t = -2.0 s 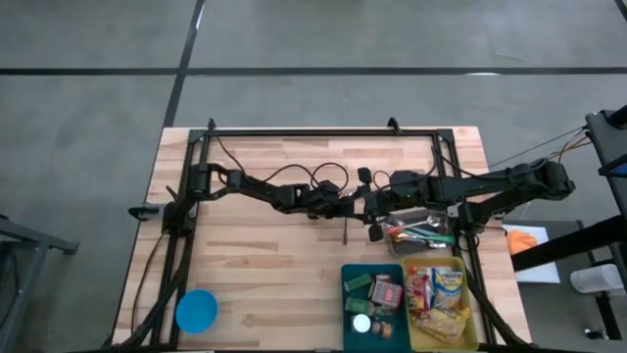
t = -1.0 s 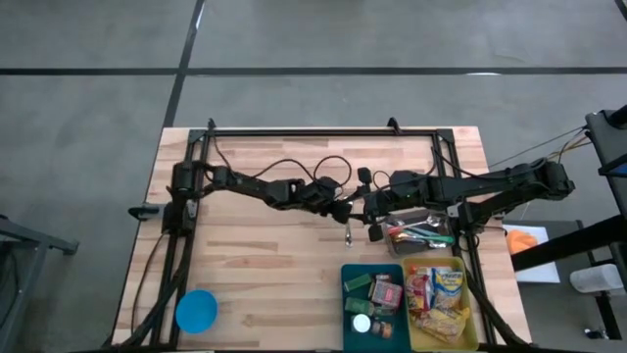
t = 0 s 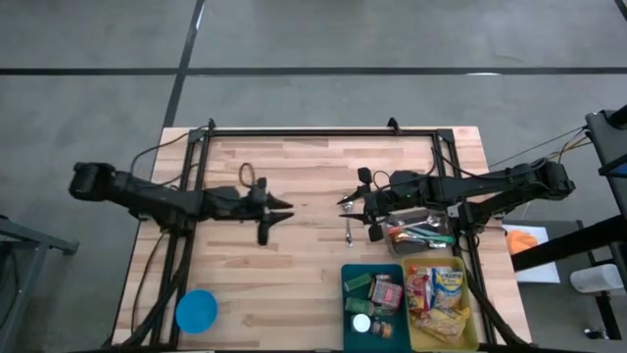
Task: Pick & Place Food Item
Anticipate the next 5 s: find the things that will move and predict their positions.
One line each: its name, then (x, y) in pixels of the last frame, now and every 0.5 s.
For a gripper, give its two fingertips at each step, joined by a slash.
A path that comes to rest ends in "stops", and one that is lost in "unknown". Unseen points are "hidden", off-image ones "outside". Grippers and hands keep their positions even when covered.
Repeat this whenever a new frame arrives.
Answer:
robot's left gripper: (294, 207)/(295, 214) (258, 206)/(258, 215) (250, 213)/(249, 222) stops
robot's right gripper: (339, 214)/(337, 205) (339, 215)/(337, 205) (338, 215)/(337, 205) (338, 215)/(337, 205) (338, 214)/(337, 205) (338, 212)/(337, 202) (343, 198)/(346, 192) (352, 205)/(358, 200) (340, 205)/(347, 202) (342, 215)/(350, 213) (344, 214)/(351, 212)

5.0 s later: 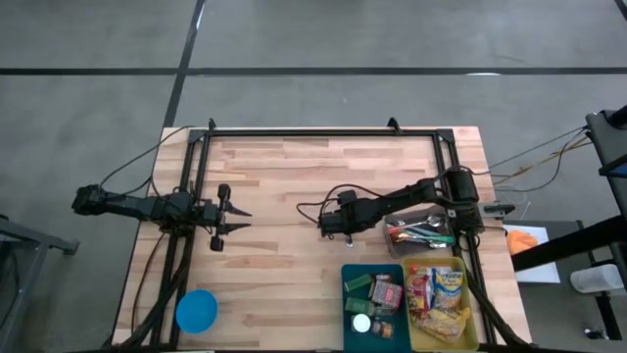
metal spoon: (348, 223) (348, 223) (349, 220) (353, 217) (364, 213) hidden hidden hidden hidden hidden hidden
robot's right gripper: (344, 214)/(351, 212) (344, 212)/(350, 211) (345, 212)/(346, 211) (344, 209)/(345, 208) (355, 206)/(356, 205) (405, 218)/(406, 217) (424, 224)/(424, 223) (416, 232)/(416, 230) (412, 235)/(412, 233) (410, 235)/(409, 228) (408, 237)/(408, 227)

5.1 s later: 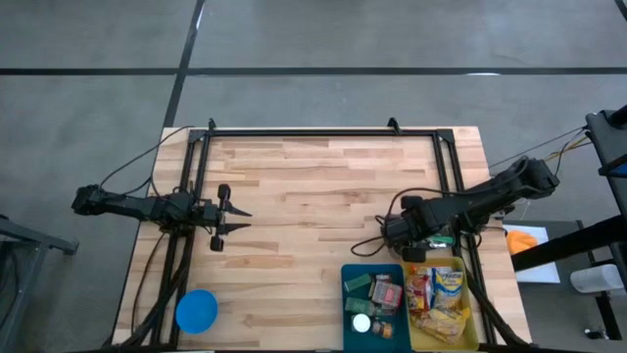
robot's right gripper: (406, 237)/(406, 227) (381, 221)/(382, 211) (361, 217)/(362, 205) (378, 214)/(379, 203) (393, 208)/(395, 198) (398, 202)/(399, 199) stops

